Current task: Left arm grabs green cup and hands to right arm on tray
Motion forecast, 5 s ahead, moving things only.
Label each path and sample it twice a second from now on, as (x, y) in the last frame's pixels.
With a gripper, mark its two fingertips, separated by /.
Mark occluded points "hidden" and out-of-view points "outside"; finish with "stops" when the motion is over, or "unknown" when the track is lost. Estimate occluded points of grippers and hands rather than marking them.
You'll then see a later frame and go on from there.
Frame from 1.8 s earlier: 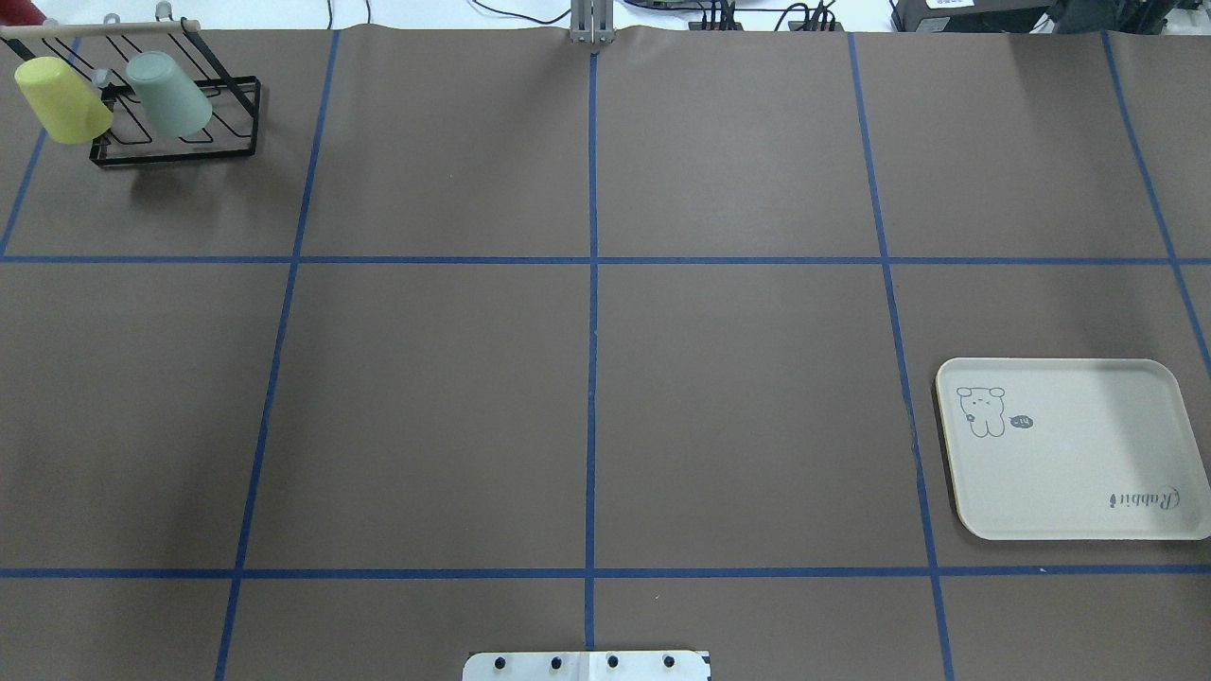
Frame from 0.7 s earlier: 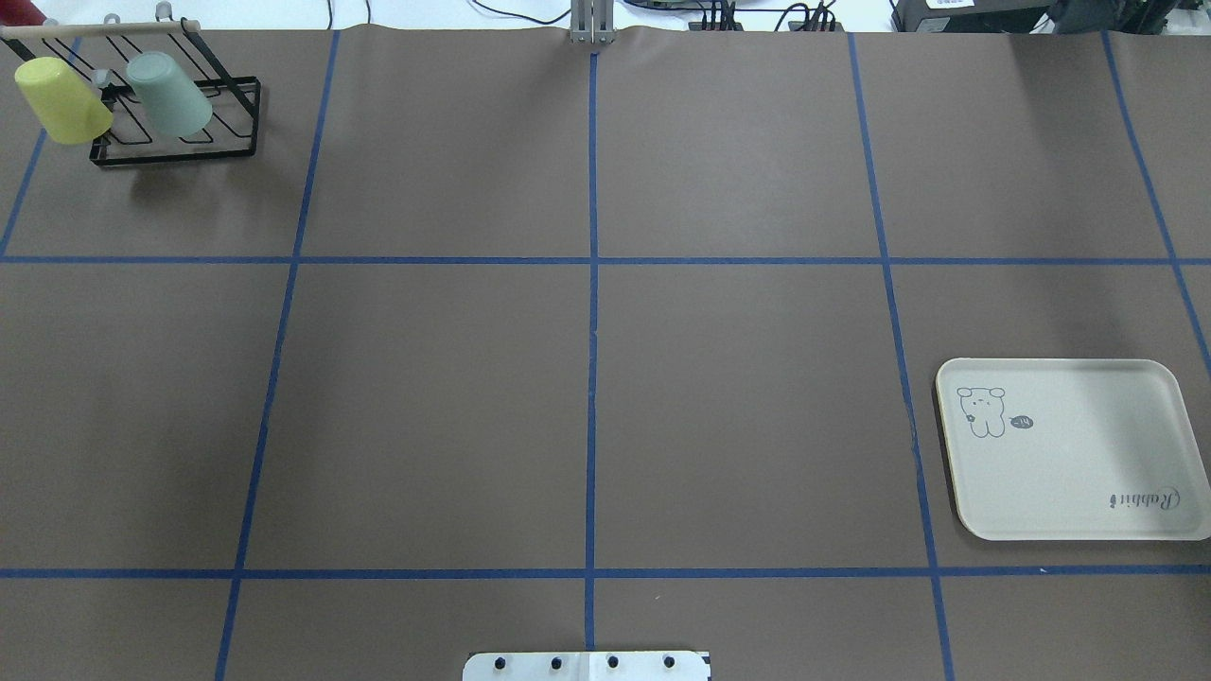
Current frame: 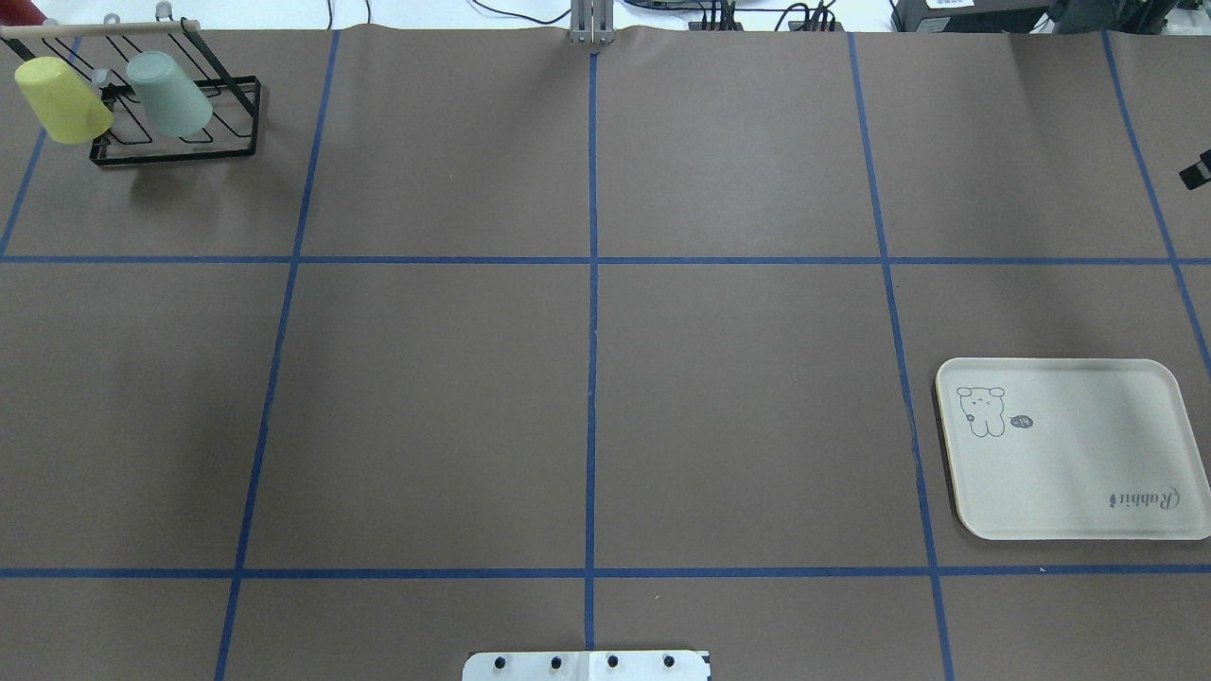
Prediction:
robot's left gripper: outside outside (30, 34)/(98, 42) (98, 53)/(168, 57) (108, 67)/(179, 73) (114, 77)/(185, 83) (124, 82)/(188, 89) (129, 84)/(185, 90) (123, 81)/(180, 87) (126, 80)/(175, 86) (113, 59)/(162, 64)
robot's right gripper: (1177, 177)/outside (1113, 151)/(1175, 123) (1058, 148)/(1119, 122) (1043, 147)/(1105, 121) stops

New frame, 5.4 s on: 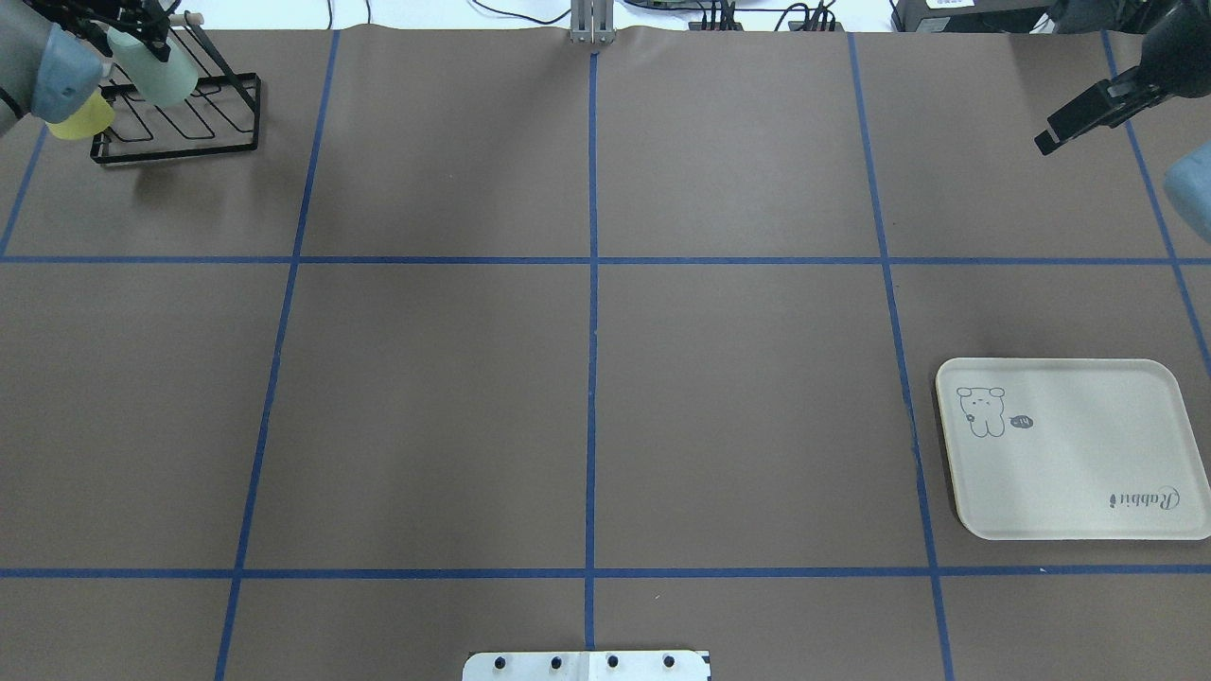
pale green cup: (151, 62) (139, 38) (131, 16) (157, 7) (194, 4) (230, 11) (277, 35) (342, 152) (371, 205) (408, 209) (420, 219)
robot's left gripper: (106, 35)/(155, 38) (85, 8)/(134, 8) outside outside outside (202, 22)/outside (268, 77)/(293, 19) (298, 184)/(322, 128) (339, 234)/(359, 171) (376, 238)/(377, 161) (387, 253)/(384, 175)
robot's right gripper: (1040, 146)/(1102, 120) (1041, 145)/(1103, 120) (1029, 138)/(1091, 114) (955, 124)/(1019, 113) (887, 99)/(948, 108) (846, 80)/(899, 107) (798, 81)/(840, 125) (719, 126)/(745, 177) (660, 195)/(666, 244) (668, 227)/(652, 274) (678, 235)/(646, 284)

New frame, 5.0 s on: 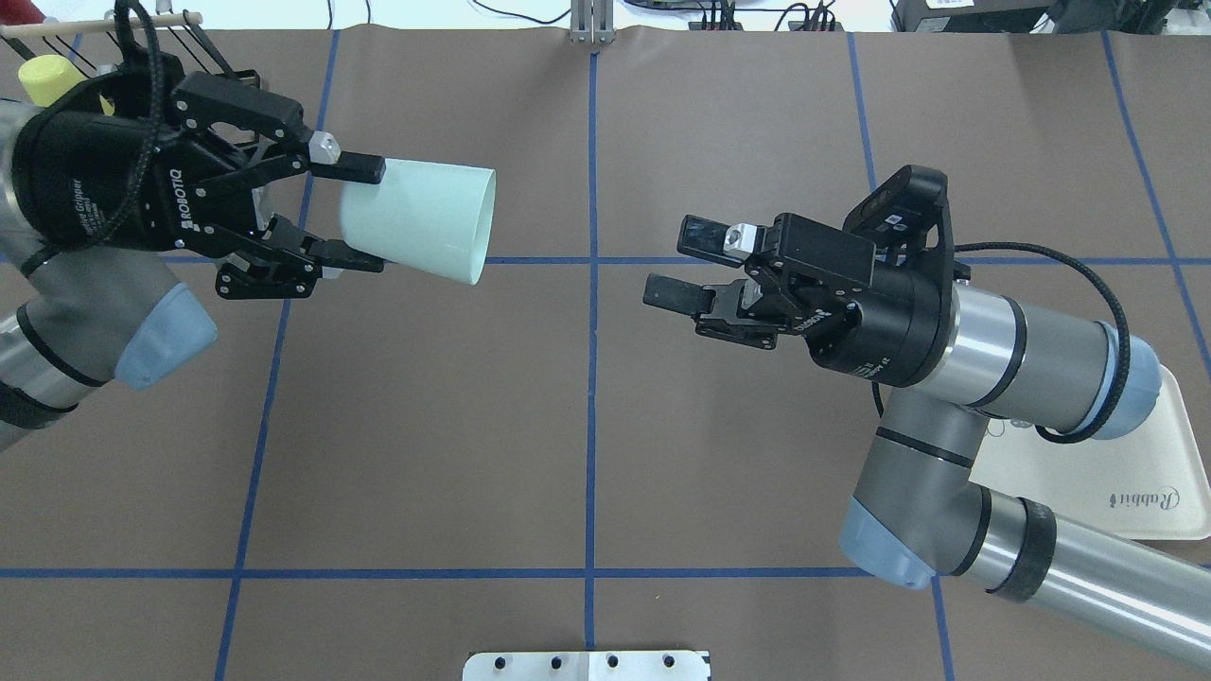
pale green cup: (420, 219) (434, 242) (445, 258) (455, 275) (462, 290) (470, 304) stops
robot's left gripper: (387, 254)/(385, 176) (401, 275)/(400, 199) (409, 289)/(411, 214) (425, 315)/(429, 242) (436, 335)/(442, 265) stops
robot's right gripper: (677, 236)/(645, 285) (625, 245)/(608, 310) (593, 222)/(574, 316) (568, 188)/(548, 289) (556, 185)/(538, 289) (545, 198)/(532, 299) (536, 210)/(528, 297) (517, 237)/(516, 288) (515, 248)/(516, 296) (510, 265)/(512, 300) (506, 269)/(508, 302)

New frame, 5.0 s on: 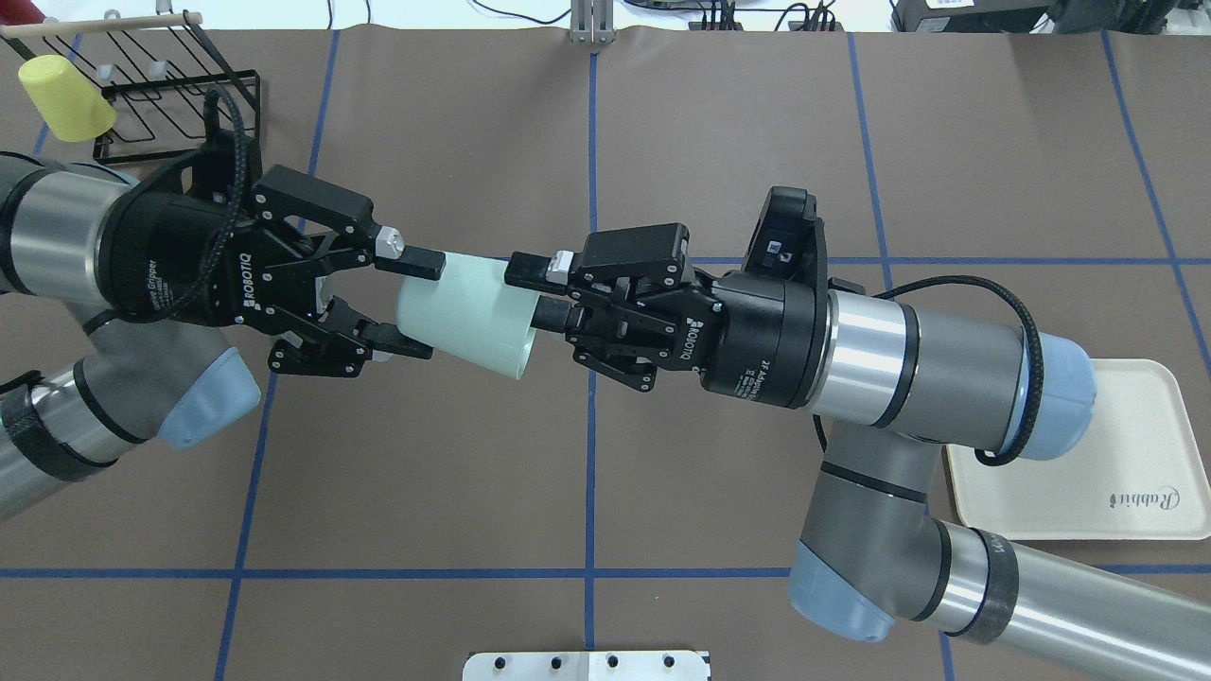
pale green cup: (469, 310) (469, 312) (469, 318) (490, 313) (529, 293) (653, 230) (762, 174) (832, 159) (893, 154) (939, 177) (1003, 218)
robot's left gripper: (438, 342)/(445, 273) (438, 342)/(445, 273) (434, 344)/(440, 256) (426, 344)/(431, 250) (415, 342)/(419, 258) (344, 312)/(347, 252) (261, 220)/(275, 177) (151, 173)/(178, 158) outside/(42, 174) outside outside
robot's right gripper: (506, 269)/(508, 301) (504, 282)/(506, 298) (501, 294)/(502, 297) (507, 291)/(508, 294) (579, 244)/(580, 247) (669, 199)/(670, 201) (763, 148)/(765, 150) (831, 138)/(833, 139) (883, 135)/(885, 136) (935, 155)/(937, 155) (998, 193)/(1000, 193)

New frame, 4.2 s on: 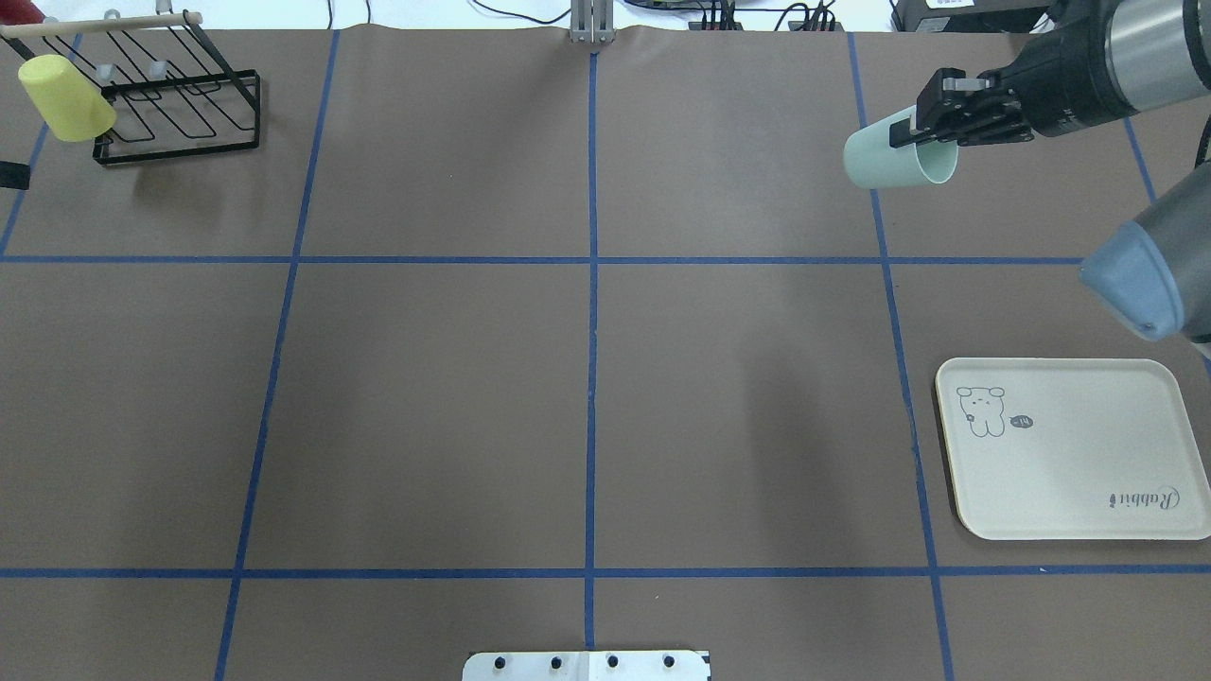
pale green cup: (901, 153) (964, 194) (1028, 234) (1062, 285) (1072, 344) (1086, 388) (1105, 407) (1109, 417) (1098, 419) (1085, 418) (1075, 416)
robot's right gripper: (906, 143)/(908, 144) (957, 166)/(960, 167) (1021, 213)/(1023, 213) (1038, 303)/(1040, 302) (1039, 364)/(1042, 364) (1053, 385)/(1056, 384) (1076, 408)/(1079, 407) (1084, 424)/(1086, 424) (1075, 427)/(1077, 426) (1052, 419)/(1056, 418) (1021, 417)/(1073, 401)

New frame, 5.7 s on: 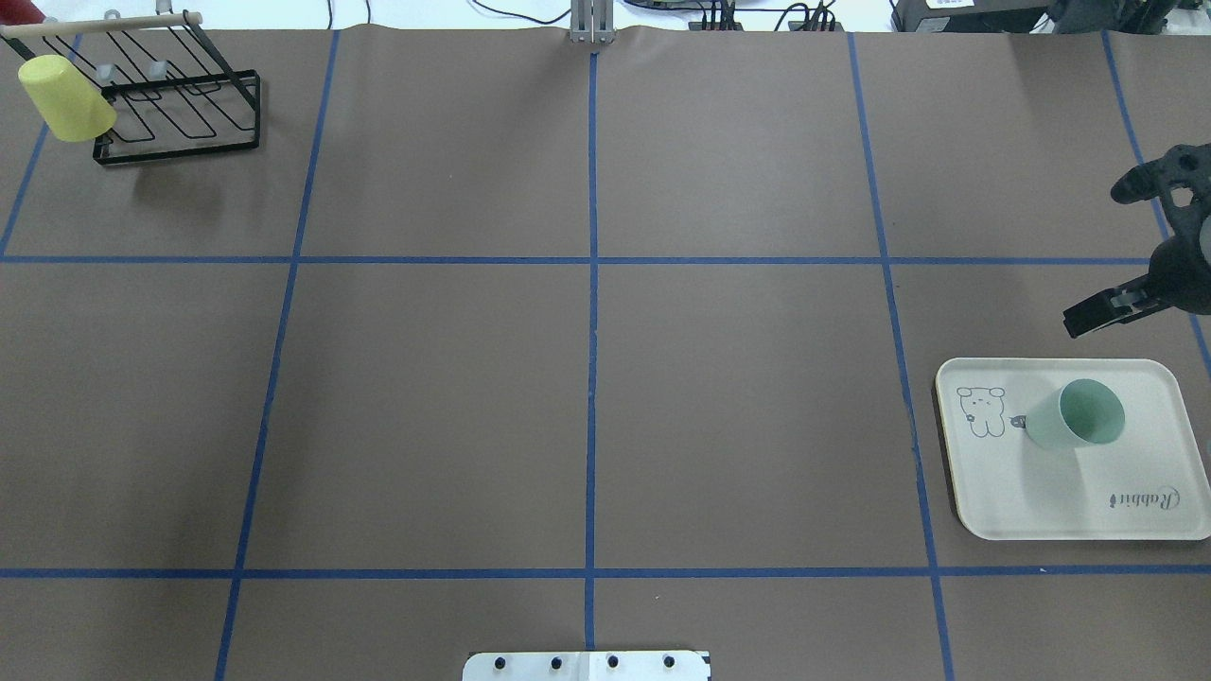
robot's right gripper: (1070, 327)/(1148, 302) (1192, 260)/outside outside outside stops

